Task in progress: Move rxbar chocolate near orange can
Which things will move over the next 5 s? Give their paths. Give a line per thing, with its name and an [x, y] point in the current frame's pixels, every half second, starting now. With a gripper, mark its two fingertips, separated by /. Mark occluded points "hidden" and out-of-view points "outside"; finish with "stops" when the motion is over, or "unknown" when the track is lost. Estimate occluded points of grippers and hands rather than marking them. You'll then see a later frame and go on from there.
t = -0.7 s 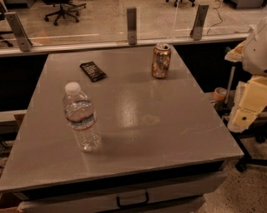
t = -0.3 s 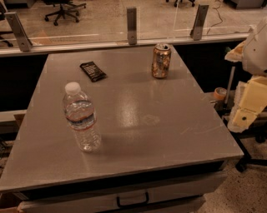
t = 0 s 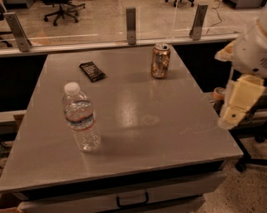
robot gripper with yellow fingers: [224, 126]/[217, 57] [179, 114]/[170, 51] [148, 105]/[140, 45] [130, 98]/[125, 41] [112, 91]/[114, 38] [93, 83]/[103, 38] [83, 81]/[101, 44] [78, 79]/[101, 50] [80, 77]/[99, 58] [84, 76]/[96, 64] [86, 77]/[92, 68]

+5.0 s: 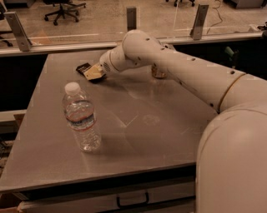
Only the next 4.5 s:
black rxbar chocolate bar: [91, 73] [100, 71] [108, 70] [121, 74] [141, 87] [155, 94] [162, 93] [167, 89] [171, 86] [173, 90]
robot gripper with yellow fingers: [86, 77]/[92, 68] [97, 76]/[102, 67] [107, 76]/[112, 66] [120, 80]/[125, 69] [141, 94]/[146, 81] [154, 100]/[159, 87] [161, 99]/[166, 87] [165, 95]/[170, 83] [169, 91]/[174, 80] [165, 90]/[181, 69]

